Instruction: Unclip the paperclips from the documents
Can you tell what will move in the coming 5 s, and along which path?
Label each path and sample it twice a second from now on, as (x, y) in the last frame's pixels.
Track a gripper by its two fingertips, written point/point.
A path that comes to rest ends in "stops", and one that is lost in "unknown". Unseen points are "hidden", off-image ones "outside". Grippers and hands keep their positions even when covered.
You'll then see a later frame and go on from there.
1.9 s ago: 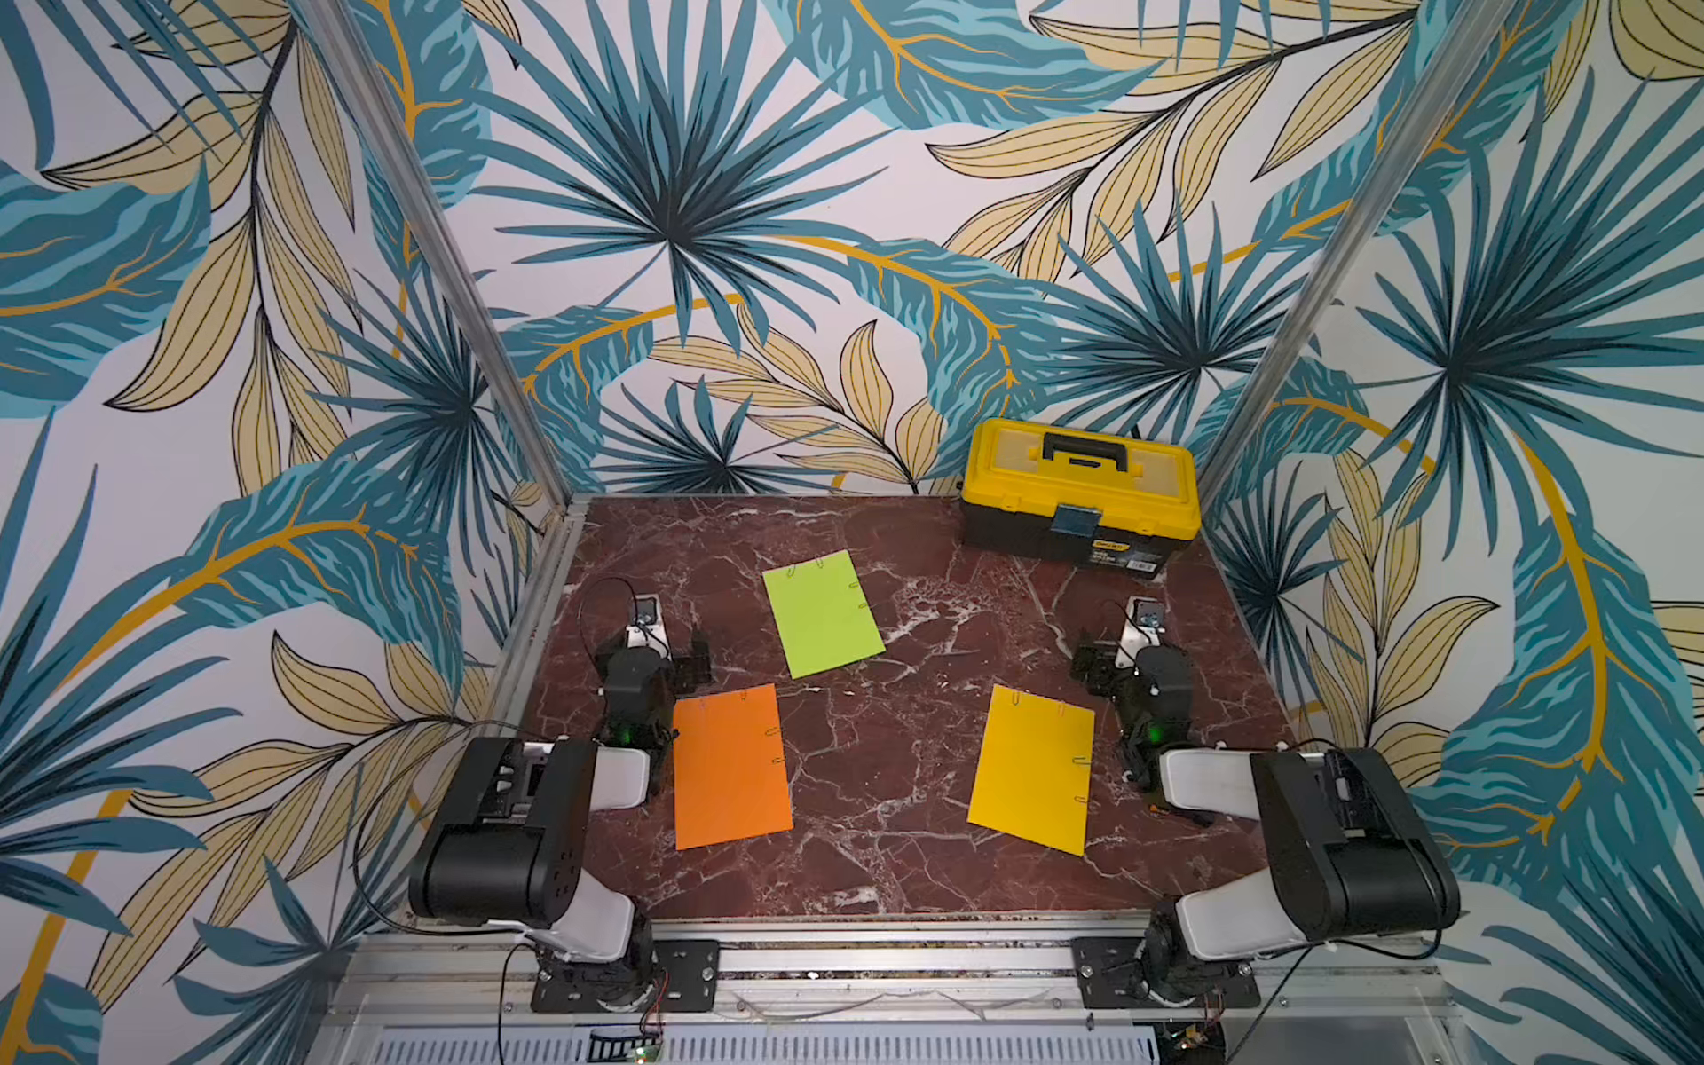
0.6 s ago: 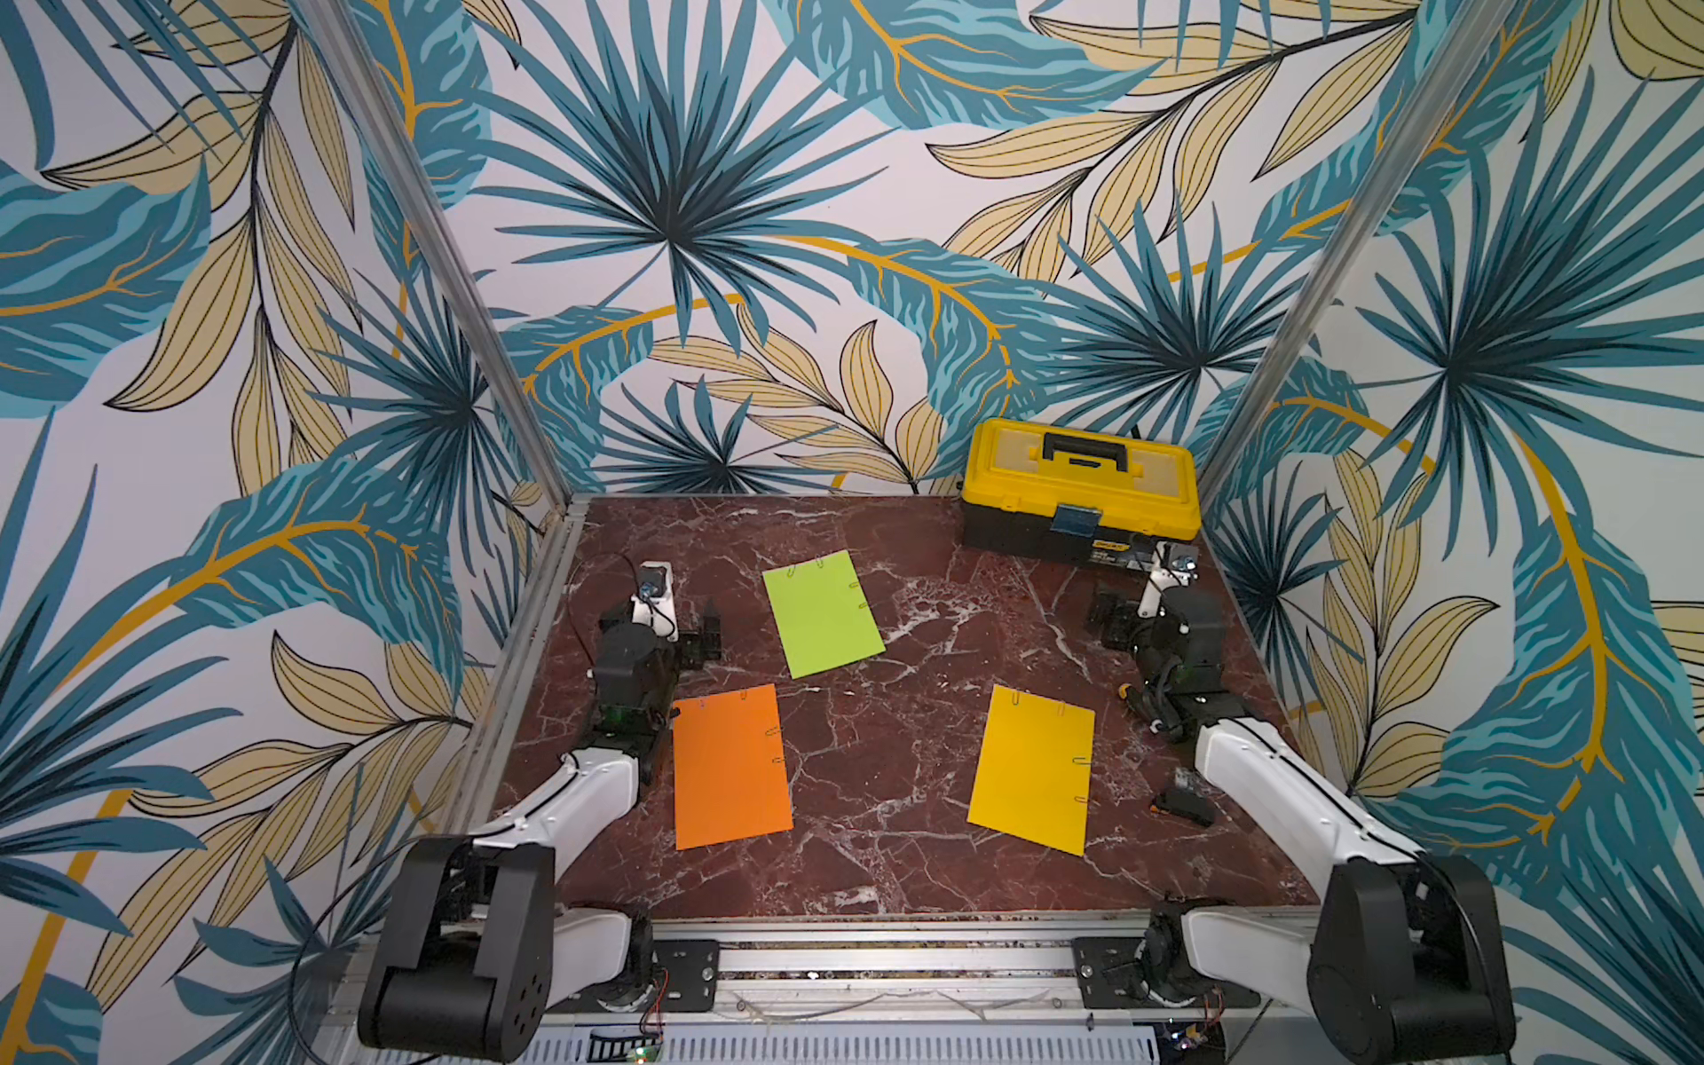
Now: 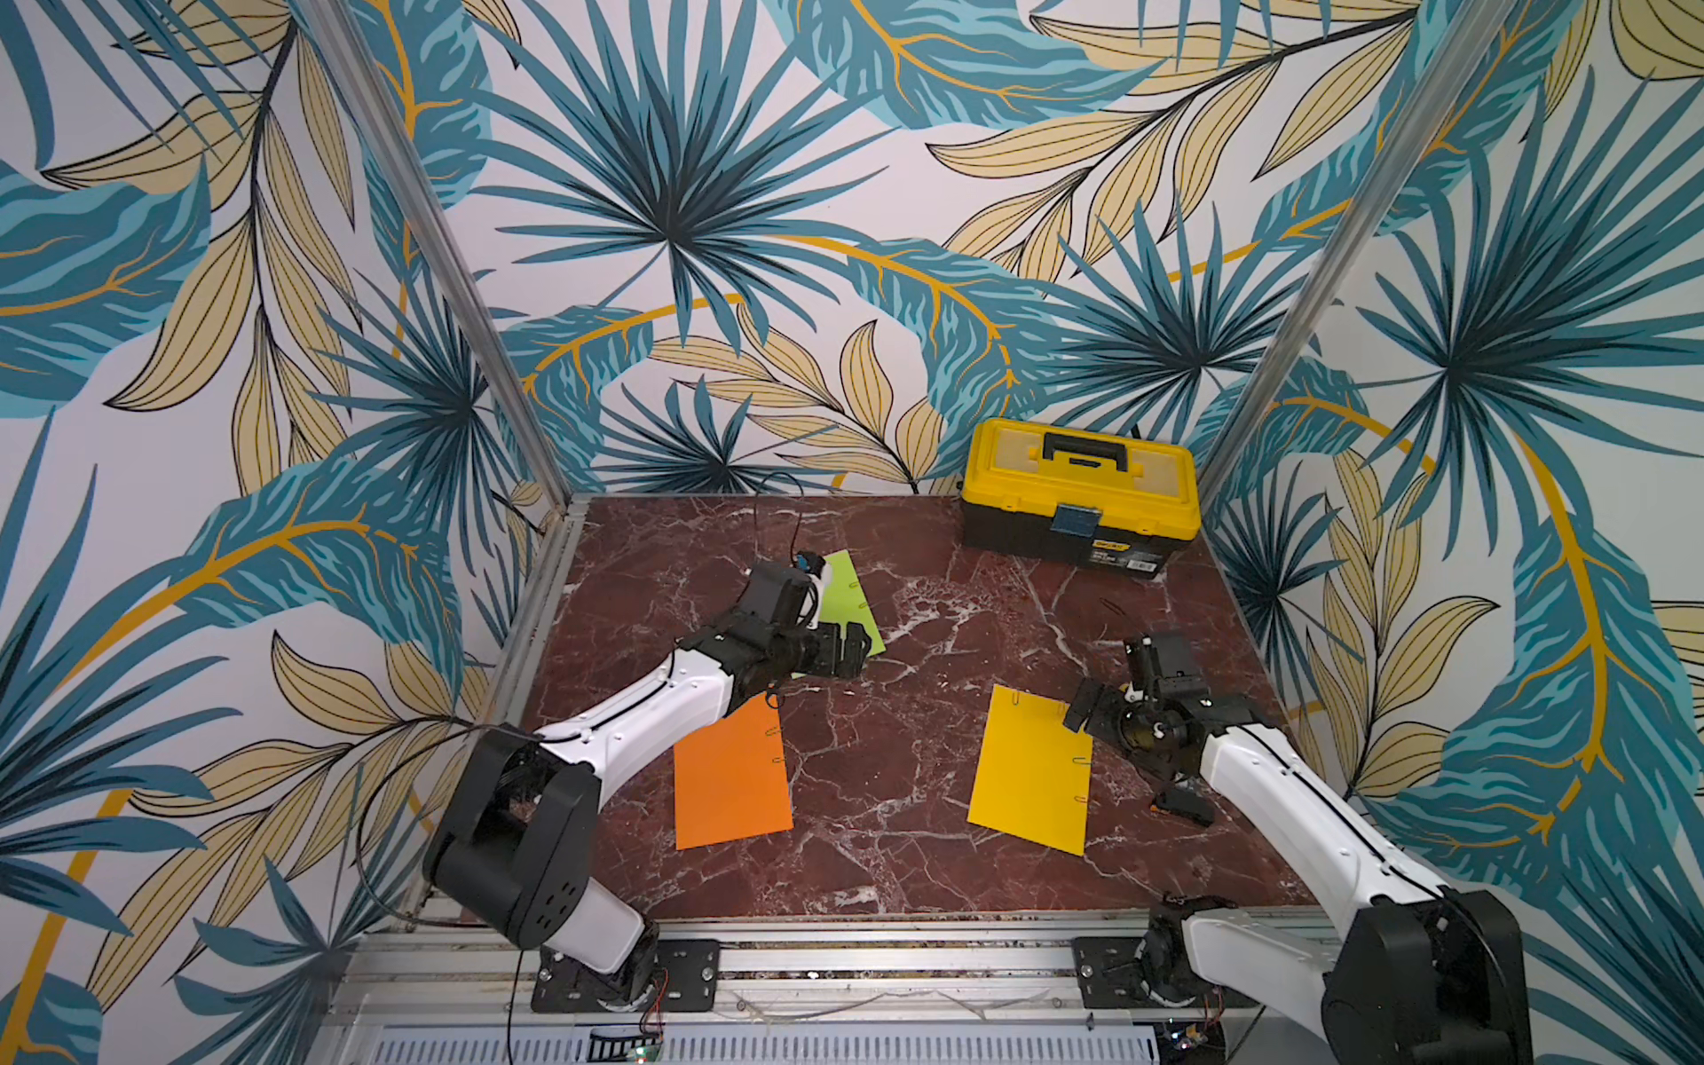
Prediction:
yellow paper document: (1033, 767) (1017, 768) (1001, 769) (985, 769) (968, 768) stops
paperclip: (1017, 698) (993, 701) (970, 705) (949, 707) stops
paperclip: (1065, 708) (1041, 707) (1017, 706) (997, 706) stops
robot's left gripper: (814, 640)/(872, 646) (863, 675)/(918, 679) (861, 695)/(917, 693) (862, 735)/(916, 728) (871, 749)/(924, 738) (890, 716)/(932, 710) (891, 711)/(927, 711) (902, 716)/(930, 716) stops
robot's right gripper: (1069, 714)/(1131, 747) (1044, 726)/(1100, 762) (1010, 707)/(1060, 740) (997, 738)/(1051, 767) (962, 754)/(1014, 778) (976, 731)/(1026, 752) (973, 719)/(1022, 739) (975, 716)/(1020, 736) (971, 713)/(1012, 731) (969, 714)/(1009, 730) (986, 730)/(1033, 747)

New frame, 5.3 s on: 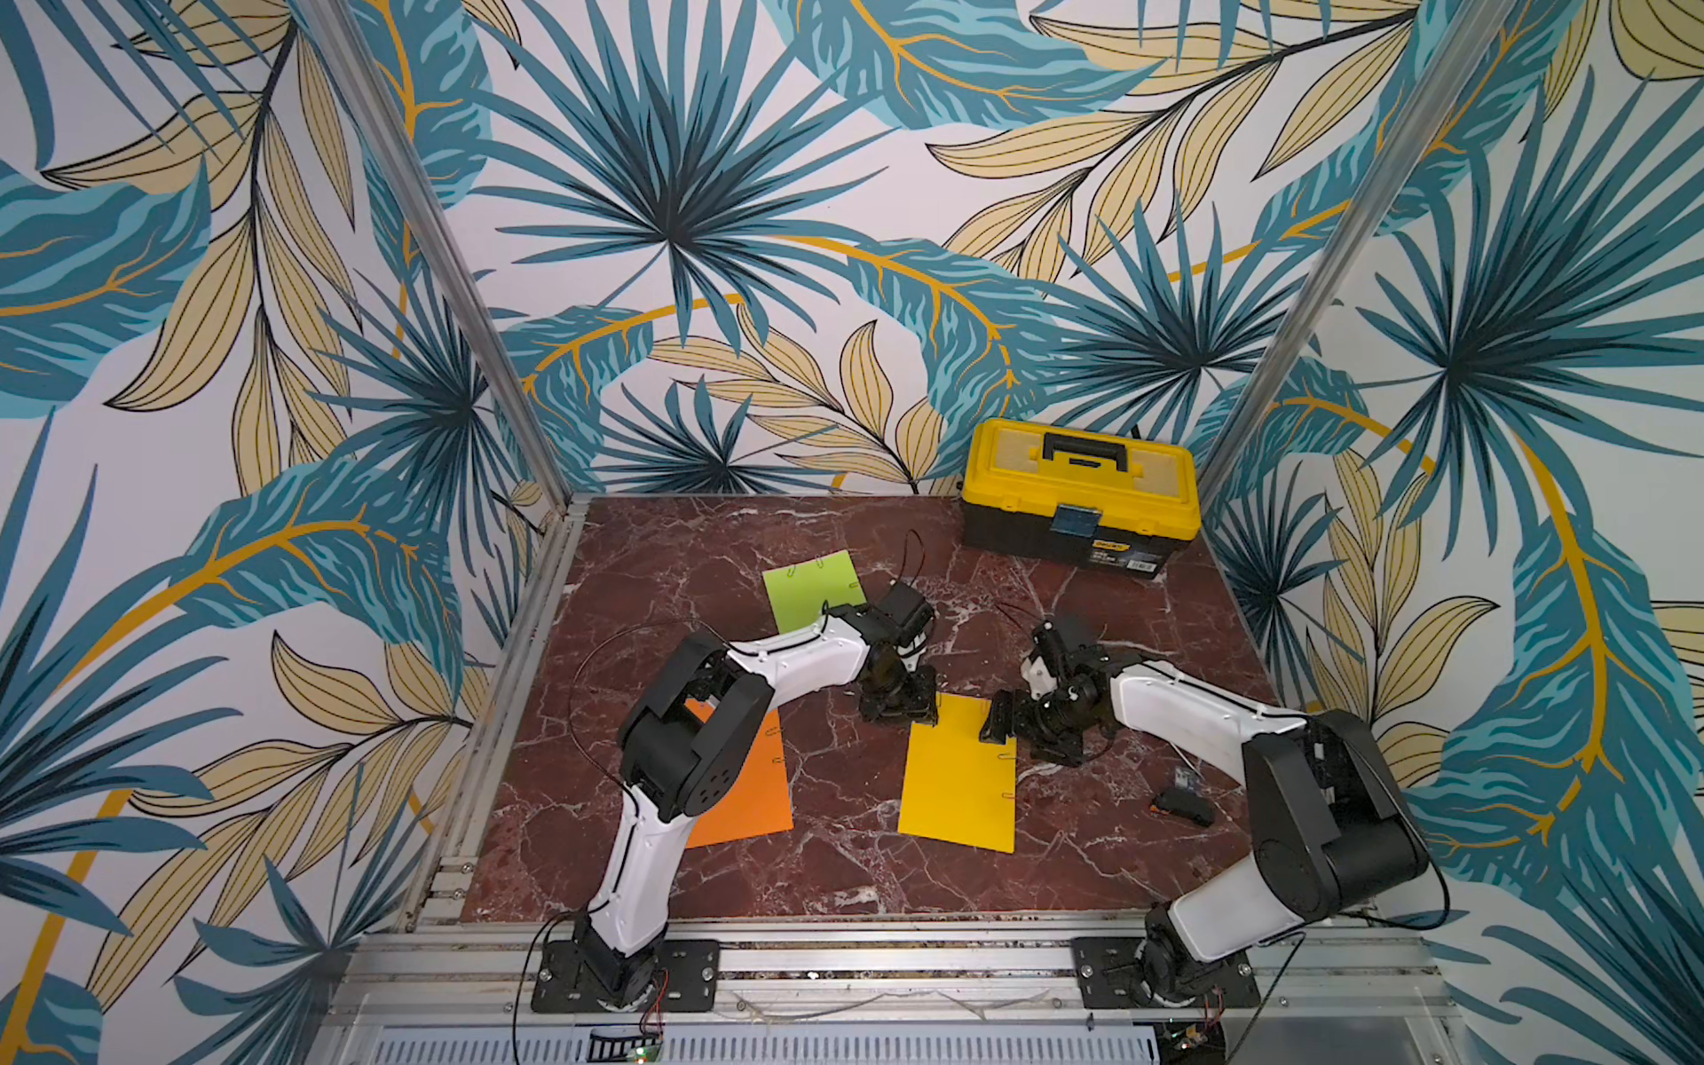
yellow paper document: (961, 769) (963, 763) (964, 759) (963, 762) (962, 765) (961, 756) (958, 734) (954, 724) stops
paperclip: (940, 703) (942, 697) (940, 693) (942, 696) (944, 701) (947, 692) (946, 665) (945, 652) stops
paperclip: (988, 706) (973, 693) (965, 685) (967, 687) (970, 691) (973, 679) (975, 655) stops
robot's left gripper: (914, 724)/(937, 722) (918, 728)/(940, 726) (920, 730)/(942, 728) (920, 731)/(942, 728) (882, 734)/(907, 728) (895, 708)/(918, 700) (906, 697)/(928, 687) (927, 683)/(944, 673) (932, 681)/(941, 675) (924, 679)/(935, 670) (942, 671)/(952, 664)
robot's right gripper: (981, 740)/(1029, 755) (958, 727)/(1003, 744) (947, 720)/(985, 734) (956, 727)/(979, 735) (958, 733)/(977, 739) (958, 718)/(974, 723) (958, 691)/(972, 697) (955, 686)/(967, 692) (952, 691)/(965, 697) (948, 682)/(958, 687) (943, 681)/(953, 686)

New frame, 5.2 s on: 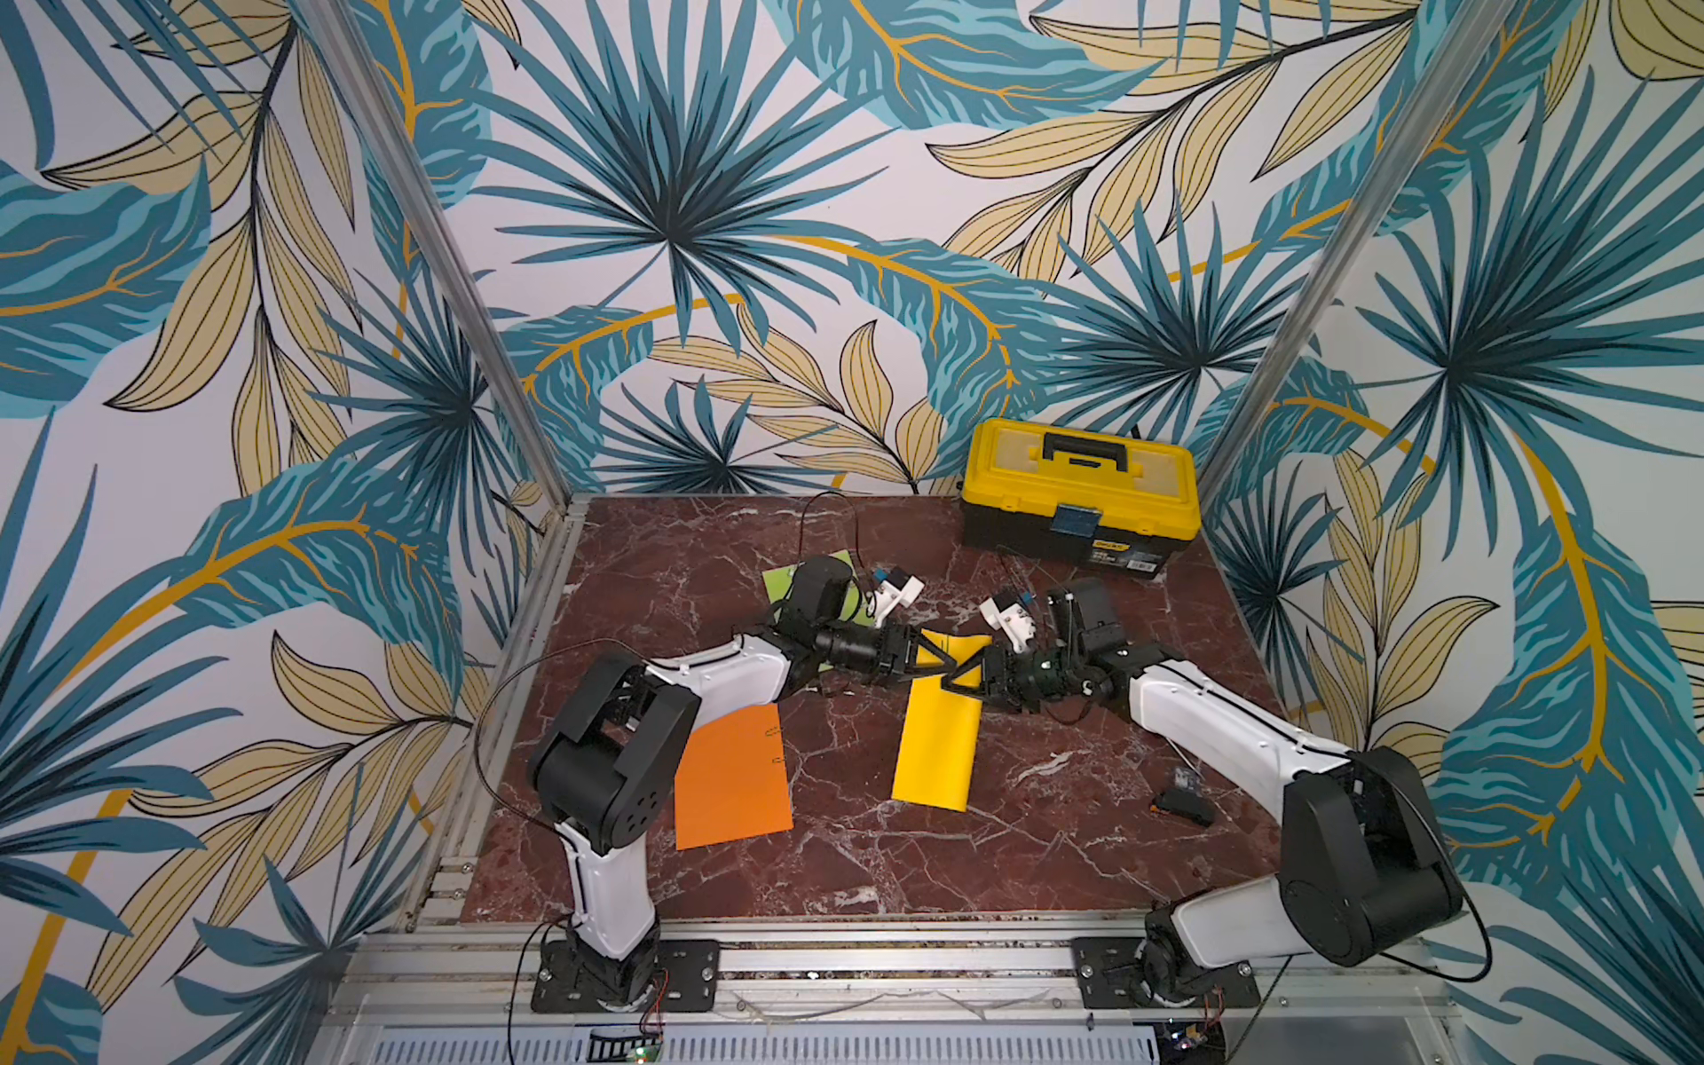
yellow paper document: (942, 719) (937, 722) (940, 730) (919, 745) (884, 735) (875, 735) stops
paperclip: (940, 642) (940, 644) (937, 650) (911, 666) (905, 668) (901, 682) (898, 687) stops
paperclip: (975, 642) (975, 647) (972, 655) (953, 674) (942, 684) (938, 695) (938, 701) stops
robot's left gripper: (944, 671)/(952, 665) (942, 670)/(943, 670) (936, 674)/(936, 674) (910, 686)/(910, 686) (897, 692)/(897, 692) (887, 704)/(887, 704) (880, 710)/(880, 710) stops
robot's right gripper: (944, 684)/(953, 689) (943, 689)/(953, 694) (941, 692)/(967, 701) (955, 700)/(992, 705) (970, 674)/(1005, 664) (945, 666)/(963, 636) (912, 688)/(921, 657) (897, 700)/(901, 675) (896, 695)/(898, 686) stops

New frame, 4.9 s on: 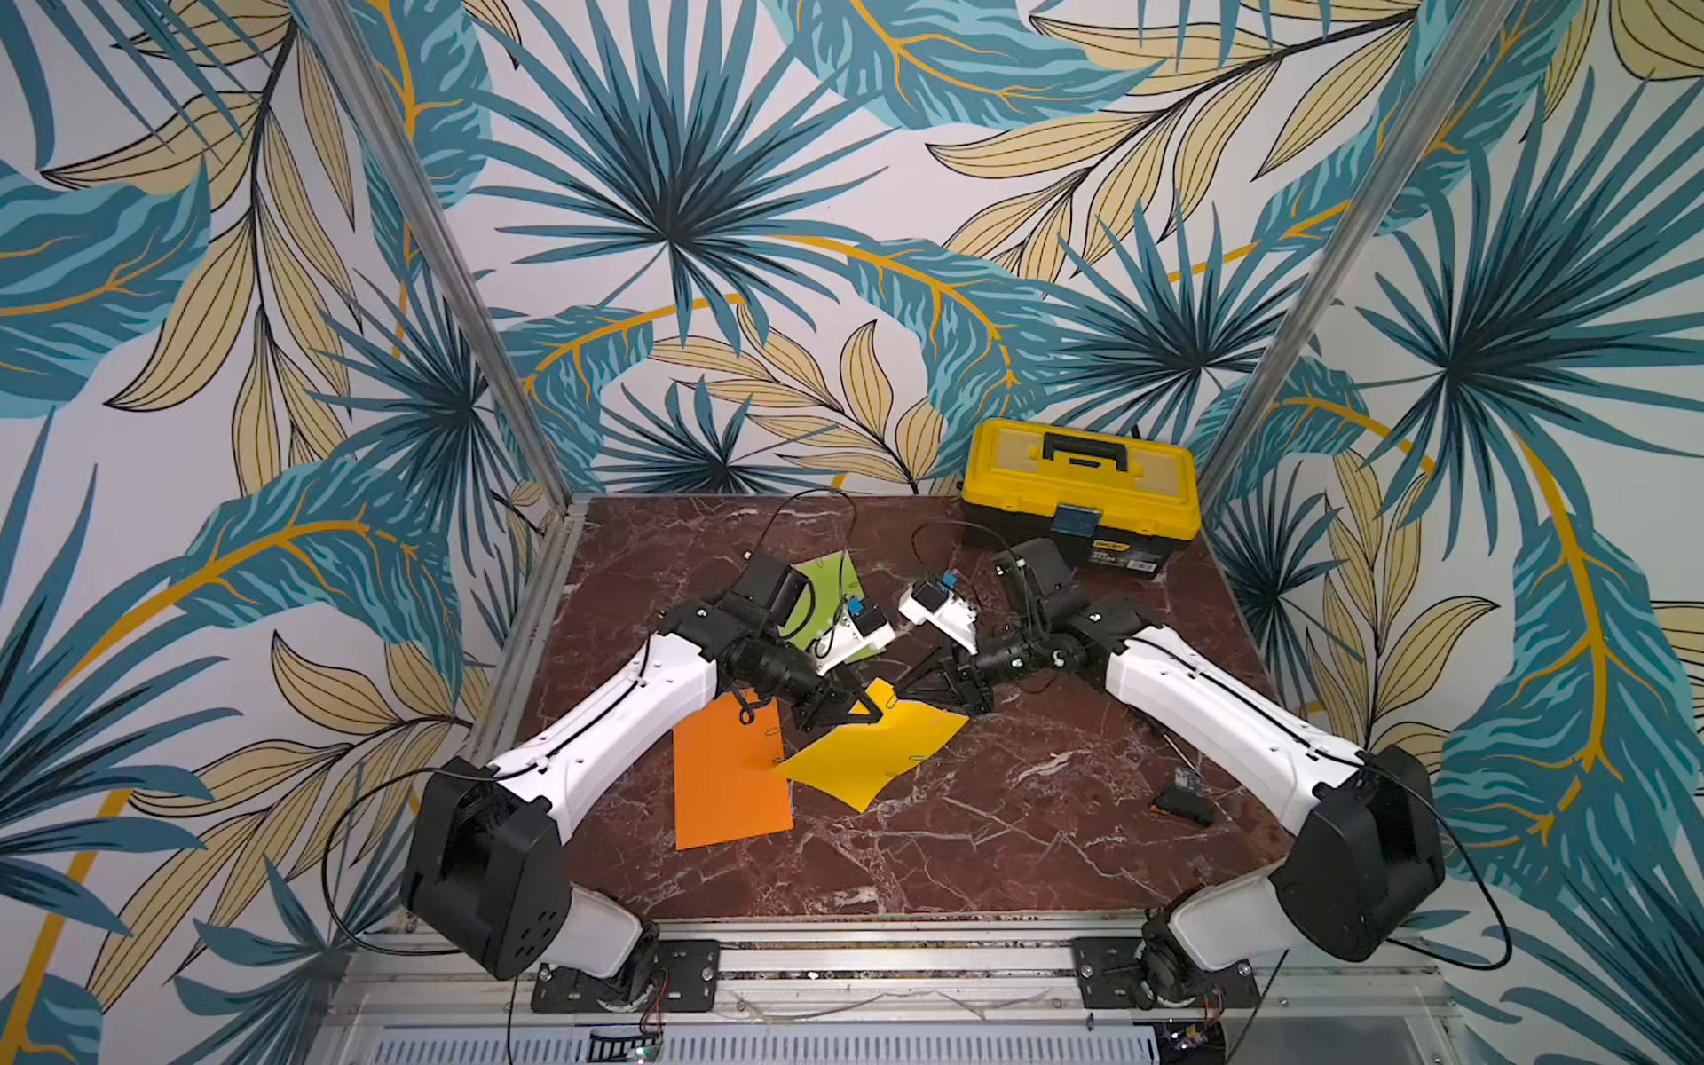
yellow paper document: (871, 743) (867, 752) (865, 757) (864, 760) (862, 761) (860, 760) (862, 755) (864, 744) (861, 723) (864, 691) (870, 682)
paperclip: (895, 695) (895, 693) (896, 691) (911, 674) (950, 649) (1003, 634) (1012, 649) (1020, 663) stops
paperclip: (940, 714) (937, 714) (934, 717) (932, 719) (928, 718) (926, 715) (925, 707) (925, 694) (920, 670) (921, 636) (923, 626)
robot's left gripper: (878, 716)/(878, 716) (877, 718)/(877, 719) (877, 720)/(877, 720) (875, 723)/(875, 723) (873, 722)/(873, 722) (871, 720)/(871, 720) (869, 719)/(869, 719) (873, 702)/(873, 702) (865, 691)/(865, 691) (854, 657)/(854, 657) (859, 648)/(859, 648)
robot's right gripper: (897, 693)/(897, 691) (897, 693)/(897, 693) (898, 691)/(898, 691) (903, 683)/(903, 683) (955, 630)/(955, 630) (1007, 634)/(1007, 634) (1016, 647)/(1016, 647) (1016, 658)/(1027, 664) (1008, 636)/(1030, 642) (948, 656)/(964, 639) (925, 661)/(931, 636)

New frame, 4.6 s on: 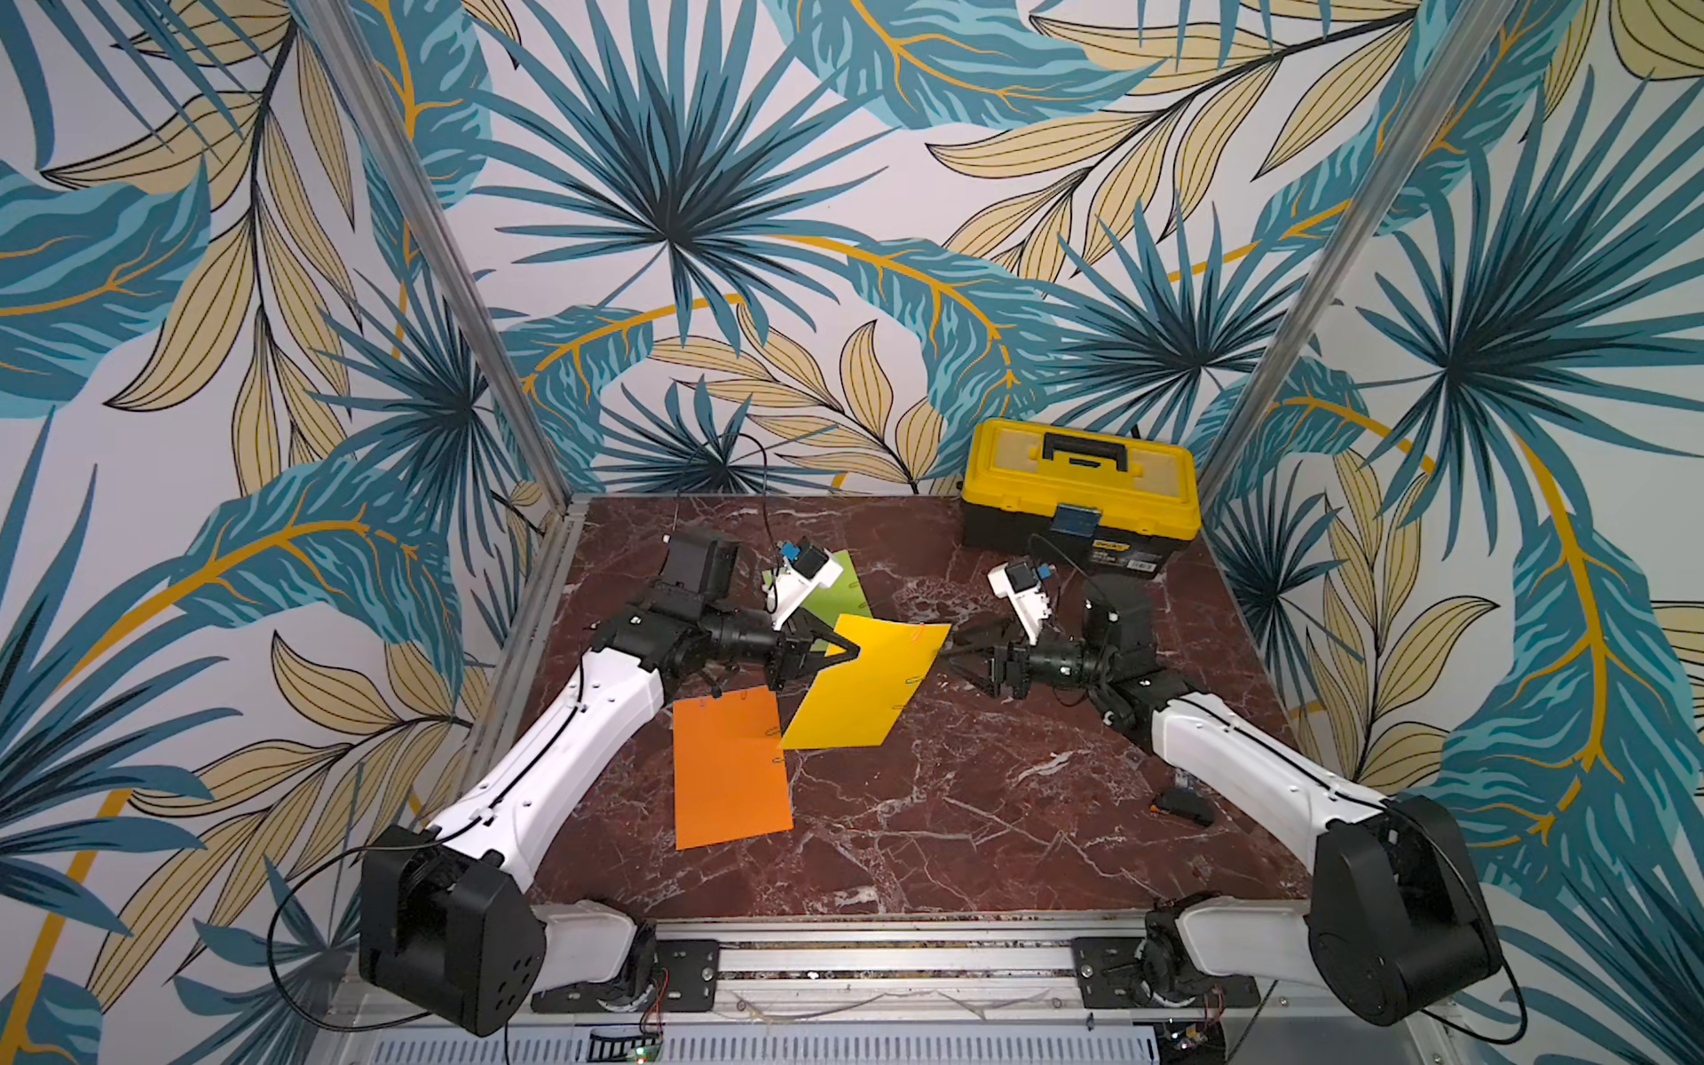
yellow paper document: (865, 684) (871, 682) (876, 690) (876, 690) (871, 685) (864, 691) (856, 709) (854, 719) (851, 729) stops
paperclip: (921, 628) (924, 626) (926, 626) (926, 626) (923, 631) (916, 643) (908, 663) (907, 675) (906, 687) stops
robot's left gripper: (856, 650)/(856, 651) (859, 647)/(859, 647) (857, 645)/(857, 645) (859, 646)/(862, 652) (884, 657)/(884, 657) (878, 666)/(878, 666) (877, 696)/(877, 696) (871, 712)/(871, 712) stops
robot's right gripper: (941, 658)/(954, 638) (924, 663)/(927, 640) (923, 658)/(923, 655) (921, 657)/(921, 657) (917, 663)/(917, 663) (921, 672)/(925, 650) (915, 674)/(918, 647) (904, 706)/(906, 684) (904, 702)/(904, 692) stops

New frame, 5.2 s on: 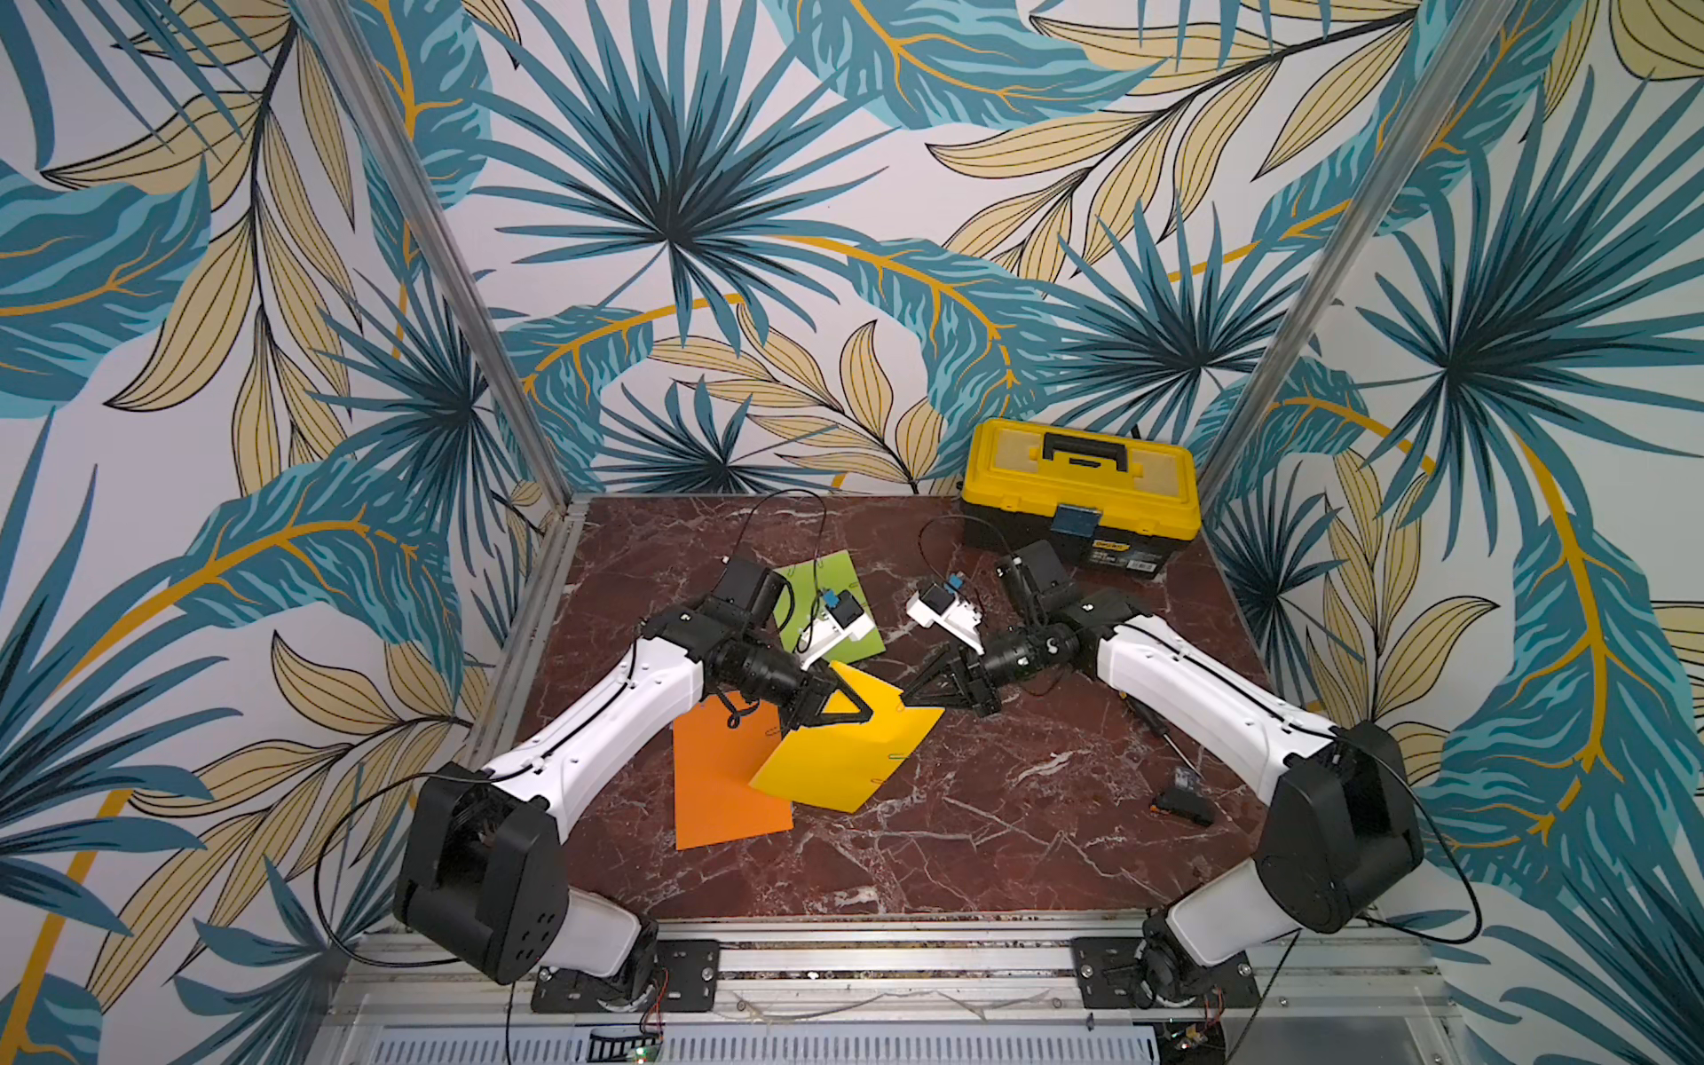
paperclip: (903, 698) (903, 694) (905, 690) (905, 689) (906, 687) (908, 687) (908, 687) (910, 687) (911, 687) (919, 676) (934, 659)
robot's right gripper: (904, 699)/(904, 698) (907, 696)/(907, 695) (907, 690)/(907, 690) (909, 687)/(909, 687) (909, 684)/(909, 684) (911, 683)/(911, 683) (911, 683)/(911, 683) (912, 684)/(912, 684) (913, 684)/(913, 684) (921, 672)/(921, 672) (927, 659)/(927, 658)

